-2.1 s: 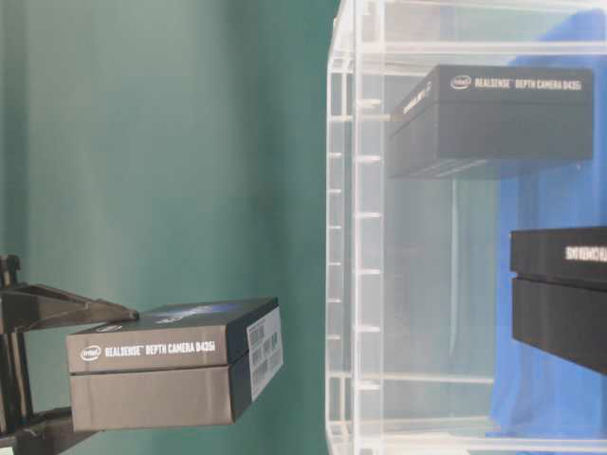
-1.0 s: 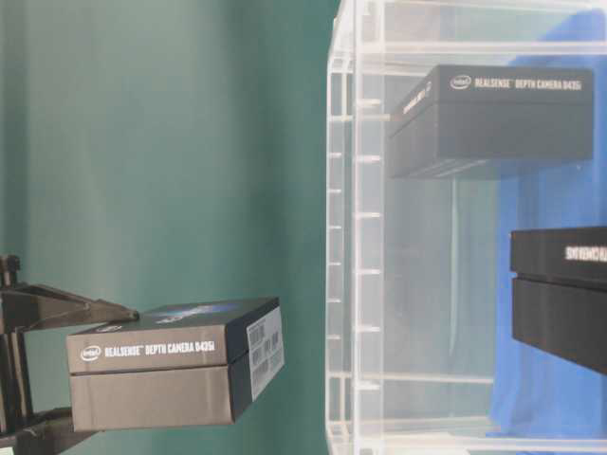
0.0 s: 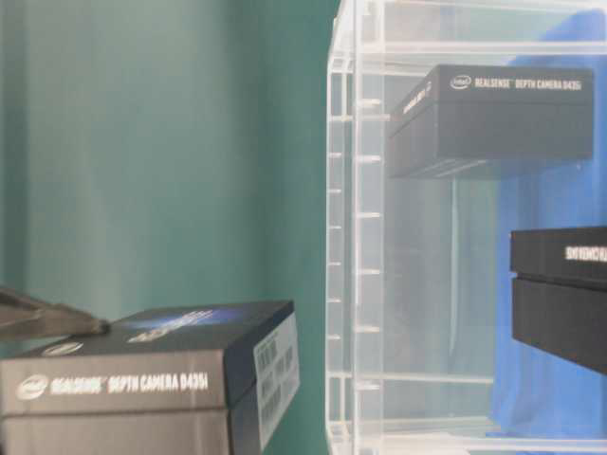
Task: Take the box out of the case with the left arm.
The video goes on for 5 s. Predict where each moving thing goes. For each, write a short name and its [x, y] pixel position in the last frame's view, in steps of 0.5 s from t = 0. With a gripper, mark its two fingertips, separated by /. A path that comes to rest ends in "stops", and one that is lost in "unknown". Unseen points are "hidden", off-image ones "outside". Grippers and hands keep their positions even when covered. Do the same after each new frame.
black RealSense camera box: [156, 390] [170, 408] [241, 425] [509, 439] [555, 438] [570, 432] stops
robot's left gripper: [106, 431]/[94, 335] outside/[46, 378] outside/[137, 418] outside outside outside/[547, 453] outside/[537, 433] outside/[334, 382] outside/[155, 371] outside outside

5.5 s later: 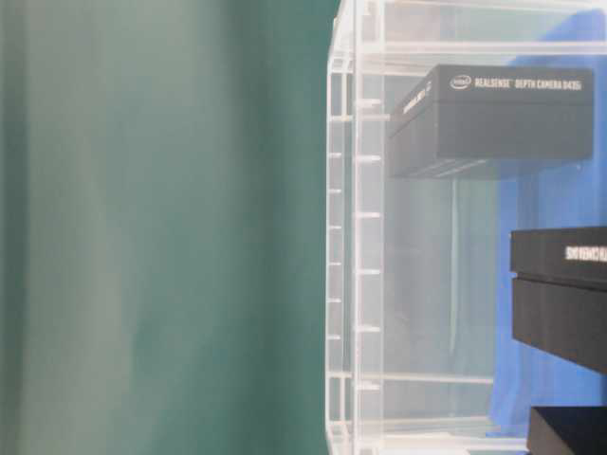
robot's left gripper: outside outside outside outside/[197, 443] [202, 351]/[184, 245] [249, 213]/[230, 104] [290, 169]/[271, 59] [289, 170]/[270, 62] [289, 170]/[270, 62] [291, 171]/[273, 62] [300, 176]/[284, 68]

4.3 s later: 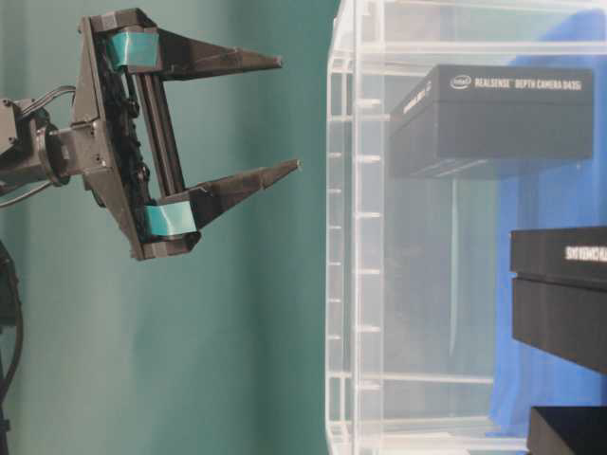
black RealSense camera box: [492, 121] [492, 121] [492, 121] [492, 121] [492, 121] [492, 122] [492, 122] [492, 124] [483, 128] [427, 127] [251, 110]
robot's left gripper: [290, 170]/[271, 62] [295, 173]/[277, 65] [337, 176]/[323, 70] [392, 197]/[378, 94] [413, 197]/[398, 95] [412, 186]/[394, 85] [442, 188]/[428, 87] [450, 174]/[439, 104] [449, 174]/[439, 104] [379, 179]/[369, 109] [224, 167]/[205, 96]

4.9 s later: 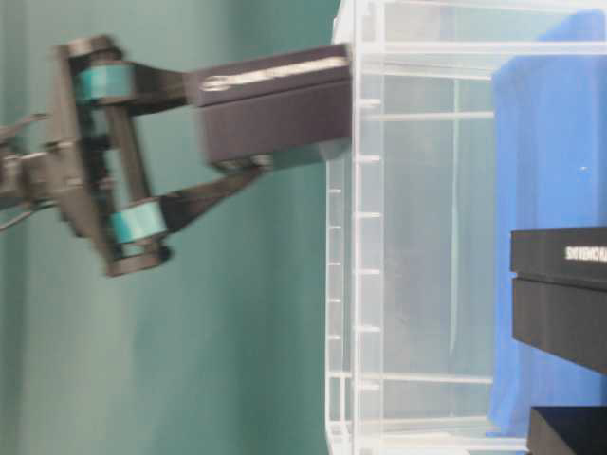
black RealSense camera box: [272, 109] [177, 113] [180, 114] [182, 114] [184, 114] [185, 113] [173, 89] [151, 65] [150, 51] [181, 55] [186, 57]
robot's left gripper: [250, 164]/[233, 94] [175, 170]/[154, 99] [176, 171]/[156, 100] [177, 171]/[157, 100] [177, 171]/[157, 100] [177, 170]/[156, 98] [158, 141]/[132, 55] [106, 112]/outside [131, 121]/outside [149, 126]/outside [151, 126]/outside

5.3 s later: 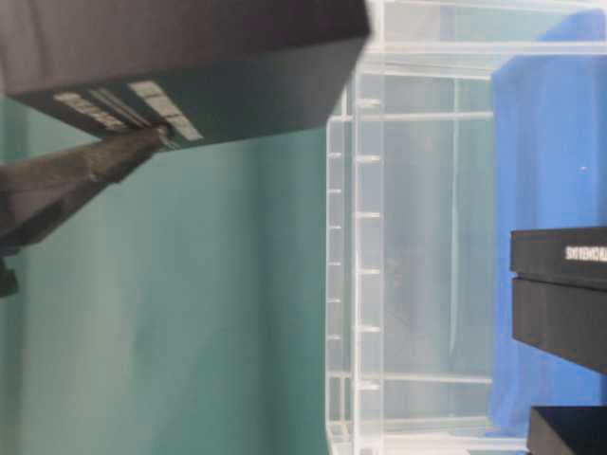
black RealSense camera box: [190, 59] [387, 74] [519, 92] [542, 100] [562, 95] hidden [603, 5] stops
robot's left gripper: [163, 130]/outside [303, 149]/[283, 20] [529, 190]/[503, 67] [562, 175]/[532, 55] [561, 187]/[514, 8] [559, 187]/[513, 11] [426, 169]/outside [316, 172]/outside [311, 247]/[262, 69] outside/[209, 378] outside

